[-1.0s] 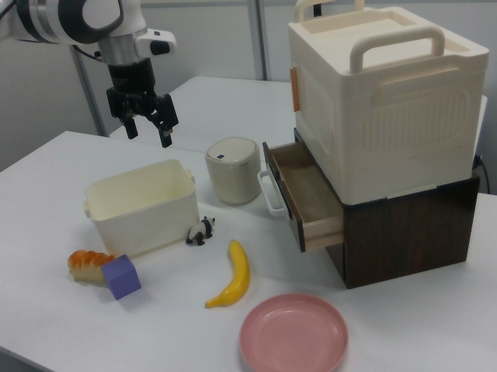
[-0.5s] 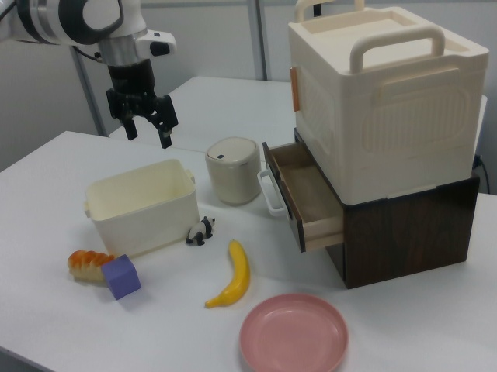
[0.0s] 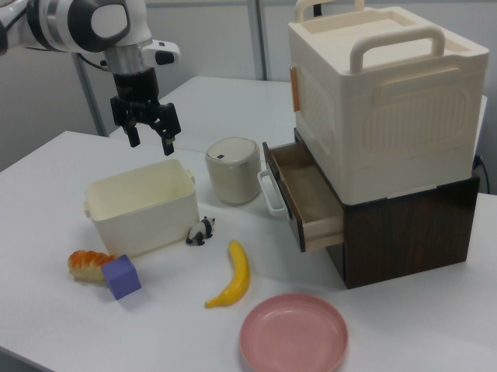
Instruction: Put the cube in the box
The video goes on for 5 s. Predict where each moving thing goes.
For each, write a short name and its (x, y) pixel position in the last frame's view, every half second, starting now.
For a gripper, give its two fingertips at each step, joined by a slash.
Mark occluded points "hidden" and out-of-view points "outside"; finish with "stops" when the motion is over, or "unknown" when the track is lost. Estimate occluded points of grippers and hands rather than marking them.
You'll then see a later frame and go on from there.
cream plastic box: (142, 208) (142, 208) (142, 208) (142, 209) (142, 211) (141, 212) (141, 212) (141, 212) (137, 206) (129, 197) (125, 191)
gripper: (169, 154)/(138, 146) (168, 154)/(136, 148) (155, 168)/(122, 163) (146, 204)/(115, 198) (146, 232)/(116, 226) (162, 226)/(134, 216) (163, 222)/(134, 212) (151, 250)/(124, 239) (127, 261)/(107, 246) (126, 280)/(108, 266) (130, 280)/(112, 266)

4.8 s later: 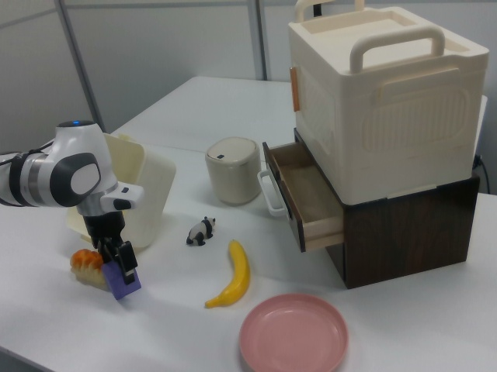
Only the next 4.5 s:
purple cube: (121, 277) (121, 277) (120, 276) (116, 249) (109, 198) (128, 174) (145, 170) (157, 183) (165, 192) (165, 192)
cream plastic box: (124, 191) (125, 191) (126, 192) (135, 192) (151, 191) stops
gripper: (130, 283)/(111, 269) (130, 280)/(112, 265) (126, 280)/(115, 272) (122, 258)/(112, 249) (115, 201)/(103, 192) (130, 159)/(119, 149) (143, 172)/(132, 161) (151, 161)/(135, 145) (147, 156)/(124, 147) (163, 150)/(136, 144)

